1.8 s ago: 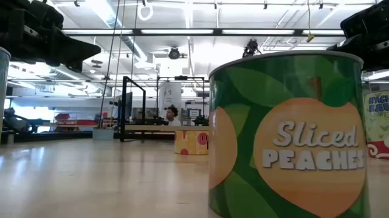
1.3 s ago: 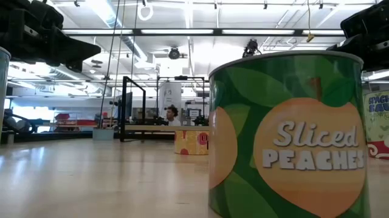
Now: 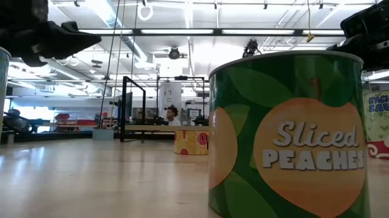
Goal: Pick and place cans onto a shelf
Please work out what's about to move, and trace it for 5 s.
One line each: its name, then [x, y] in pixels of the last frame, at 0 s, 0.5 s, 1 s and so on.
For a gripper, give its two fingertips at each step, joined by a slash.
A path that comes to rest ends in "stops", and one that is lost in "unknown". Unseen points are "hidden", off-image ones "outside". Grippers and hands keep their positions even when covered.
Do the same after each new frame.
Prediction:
carrots can: [2, 100] [2, 100] [2, 100] [2, 100] [2, 100] [2, 100] [2, 100] [6, 102] [12, 102] [47, 78] [163, 37]
robot's left gripper: [100, 40]/[99, 40] [99, 18]/[98, 16] outside outside outside outside outside outside [18, 89]/outside [60, 62]/[7, 53] [171, 27]/[164, 18]
robot's right gripper: [310, 59]/[304, 61] [310, 59]/[304, 61] [309, 27]/[304, 30] outside outside outside outside/[312, 1] outside/[311, 2] outside/[312, 1] [311, 2]/[306, 13] [302, 21]/[300, 31]

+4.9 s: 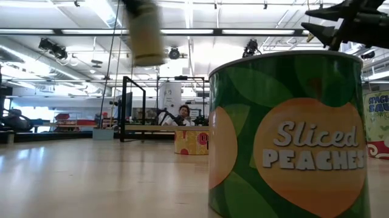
carrots can: [146, 35] [188, 62] [183, 91] [169, 103] [160, 103] [155, 107] [156, 107] [157, 107] [157, 107] [157, 108] [154, 108]
robot's left gripper: [154, 29]/[141, 19] [198, 56]/[195, 51] [185, 92]/[181, 89] [174, 89]/[170, 86] [162, 97]/[153, 96] [160, 98]/[151, 97] [162, 88]/[154, 87] [157, 94]/[150, 93] [161, 84]/[155, 84] [180, 99]/[180, 98] [162, 100]/[163, 98]
robot's right gripper: [304, 15]/[301, 26] [300, 29]/[299, 38] [300, 10]/[299, 20] [285, 5]/[287, 13] [278, 17]/[281, 24] stops

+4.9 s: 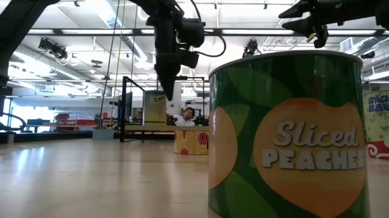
robot's left gripper: [169, 100]/[169, 99] [162, 90]/[163, 87] [145, 93]/[147, 91] [147, 93]/[148, 91] [157, 77]/[159, 74] [165, 30]/[168, 19] [92, 14]/outside [17, 22]/outside outside outside outside
robot's right gripper: [278, 17]/[282, 26] [278, 18]/[282, 26] [278, 19]/[282, 27] [278, 20]/[282, 28] [278, 20]/[282, 28] [278, 21]/[282, 29] [270, 10]/[272, 18] outside outside outside/[230, 5] outside/[229, 6]

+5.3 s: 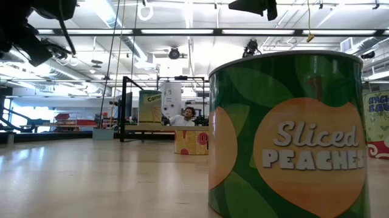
yellow and blue can: hidden hidden hidden hidden hidden hidden hidden hidden hidden [27, 38] [156, 6]
robot's left gripper: outside outside outside outside outside outside outside outside outside [66, 47]/[56, 32] outside
robot's right gripper: outside/[229, 7] outside/[229, 7] outside/[229, 10] outside/[226, 12] outside/[225, 11] outside/[225, 12] outside/[227, 19] [218, 1]/[228, 21] [218, 2]/[228, 21] outside/[234, 7] outside/[227, 3]

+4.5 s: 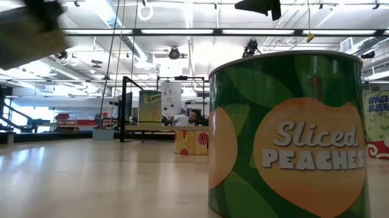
yellow and blue can: [27, 38] [156, 6] [192, 0] hidden hidden hidden hidden [196, 20] [181, 34] [166, 67] [165, 98]
robot's left gripper: [66, 47]/[56, 32] outside outside outside outside outside [195, 23]/outside [195, 23]/[201, 3] [174, 30]/[180, 15] [169, 67]/[171, 62] [166, 94]/[164, 94]
robot's right gripper: outside/[234, 7] outside/[227, 3] outside outside outside outside/[199, 3] [208, 19]/[204, 34] [209, 22]/[205, 36] [225, 16]/[220, 31] [223, 28]/[225, 40] [223, 30]/[226, 41]

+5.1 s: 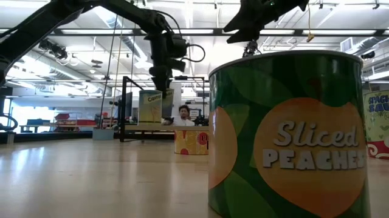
yellow and blue can: [165, 103] [163, 108] [162, 111] [162, 111] stops
robot's left gripper: [166, 97]/[164, 97] [165, 105]/[162, 105] [161, 105]/[160, 104] [158, 105]/[156, 104] [155, 105]/[154, 103] [151, 104]/[151, 104] [151, 103]/[151, 103] [154, 99]/[154, 99] [155, 100]/[156, 99] [154, 99]/[155, 99] [154, 89]/[156, 88]

